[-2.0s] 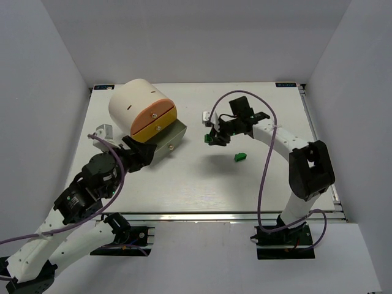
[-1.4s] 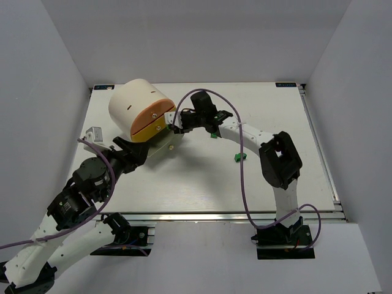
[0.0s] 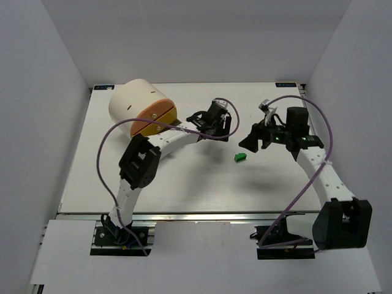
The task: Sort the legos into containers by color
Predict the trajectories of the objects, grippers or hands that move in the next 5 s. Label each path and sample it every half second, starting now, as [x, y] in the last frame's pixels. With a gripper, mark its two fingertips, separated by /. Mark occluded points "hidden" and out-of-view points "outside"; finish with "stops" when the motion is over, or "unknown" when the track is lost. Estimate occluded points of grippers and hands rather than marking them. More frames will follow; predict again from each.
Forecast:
small square green lego: hidden [214, 134] [215, 134] [216, 134] hidden hidden hidden hidden hidden hidden [152, 143]
robot's left gripper: [210, 134]/[225, 136] [209, 127]/[223, 132] [213, 129]/[219, 131] [208, 133]/[219, 136] [212, 134]/[218, 136] [199, 115]/[207, 116] [171, 132]/[178, 135] [161, 133]/[173, 137] [174, 130]/[174, 130] [158, 146]/[171, 144] [141, 160]/[152, 155]
robot's right gripper: [238, 143]/[247, 136] [241, 151]/[248, 139] [242, 151]/[248, 140] [242, 151]/[248, 140] [243, 152]/[248, 143] [243, 160]/[244, 159] [240, 162]/[242, 156] [238, 167]/[242, 157] [242, 166]/[243, 155] [243, 164]/[239, 147] [240, 165]/[236, 154]

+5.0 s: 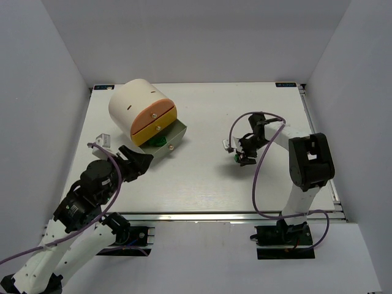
oblong green lego: [239, 158] [225, 141] hidden hidden hidden hidden [164, 135] [159, 136] [159, 135] [157, 134] hidden
gray-green drawer with knob: [164, 139] [164, 139] [164, 139] [164, 139] [163, 139] [163, 139] [162, 139] [161, 139] [160, 139] [157, 135] [151, 127]
robot's left gripper: [141, 160]/[152, 155] [142, 159]/[152, 154] [141, 159]/[151, 153] [139, 161]/[149, 155] [149, 157]/[149, 157] [157, 142]/[157, 142] [142, 134]/[142, 134] [142, 131]/[145, 131] [129, 133]/[148, 127] [125, 147]/[143, 139] [123, 148]/[142, 139]
robot's right gripper: [240, 165]/[236, 153] [227, 146]/[226, 141] [175, 135]/[173, 130] [169, 138]/[165, 127] [171, 127]/[171, 127] [203, 130]/[203, 130] [207, 125]/[207, 125] [205, 132]/[205, 132] [188, 146]/[188, 146] [173, 140]/[173, 140] [164, 127]/[164, 127]

